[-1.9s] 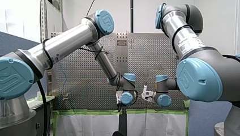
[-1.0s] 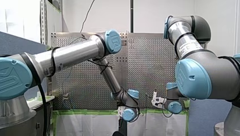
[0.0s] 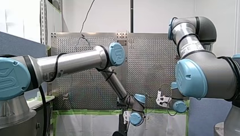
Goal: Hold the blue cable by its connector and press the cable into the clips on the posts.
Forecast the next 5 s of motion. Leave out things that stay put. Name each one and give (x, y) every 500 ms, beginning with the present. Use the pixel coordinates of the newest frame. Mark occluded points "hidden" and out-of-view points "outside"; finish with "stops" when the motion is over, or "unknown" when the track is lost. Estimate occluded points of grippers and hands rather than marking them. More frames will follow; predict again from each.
blue cable: (106, 89) (105, 88) (104, 87) (104, 86) (104, 86) (105, 85) (105, 84) (105, 84) (106, 83) stops
robot's left gripper: (142, 114) (142, 107) (142, 104) (142, 102) (144, 100) (144, 97) (144, 98) (143, 97) (143, 97) (142, 95) (141, 98)
robot's right gripper: (164, 100) (166, 105) (167, 106) (166, 100) (169, 96) (168, 94) (167, 94) (167, 93) (166, 92) (166, 94) (166, 95)

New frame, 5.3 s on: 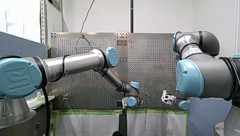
robot's left gripper: (138, 100) (138, 97) (138, 96) (137, 95) (138, 96) (138, 98) (142, 95) (144, 101) (148, 104) (148, 97) (147, 98)

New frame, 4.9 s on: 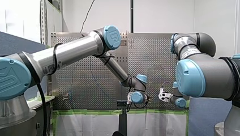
blue cable: (106, 84) (106, 84) (106, 84) (106, 84) (106, 84) (106, 84) (106, 84) (106, 85) (105, 87) (105, 89) (105, 89)
robot's left gripper: (147, 99) (147, 96) (147, 99) (148, 99) (148, 99) (147, 99) (147, 99) (147, 99) (145, 95) (142, 90) (141, 91)
robot's right gripper: (162, 94) (162, 94) (161, 95) (161, 95) (161, 95) (161, 95) (161, 95) (161, 96) (160, 101) (163, 97) (163, 94)

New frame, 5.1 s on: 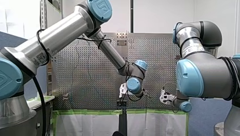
robot's left gripper: (140, 93) (143, 98) (144, 92) (138, 92) (138, 92) (134, 97) (133, 104) (133, 108) (131, 107) (132, 106) (135, 112)
robot's right gripper: (163, 95) (161, 99) (160, 102) (160, 102) (160, 101) (159, 101) (159, 101) (158, 101) stops

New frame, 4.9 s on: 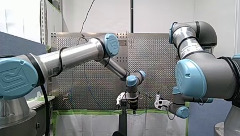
blue cable: (103, 91) (104, 92) (105, 92) (105, 92) (105, 92) (104, 91) (103, 90) (102, 88) (103, 87) (104, 85) (105, 84)
robot's left gripper: (135, 110) (131, 123) (131, 125) (135, 124) (133, 124) (134, 119) (136, 111) (138, 102) (138, 99) (141, 100) (143, 97)
robot's right gripper: (157, 101) (156, 101) (156, 101) (155, 101) (155, 101) (156, 101) (160, 99) (162, 98) (164, 95) (168, 94) (171, 93)

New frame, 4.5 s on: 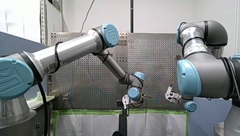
blue cable: (104, 85) (105, 84) (105, 84) (105, 83) (106, 83) (108, 83) (108, 83) (109, 83) stops
robot's left gripper: (141, 100) (143, 97) (142, 96) (141, 94) (142, 98) (142, 98) (142, 94) (142, 97) (143, 96) (142, 93) (140, 95)

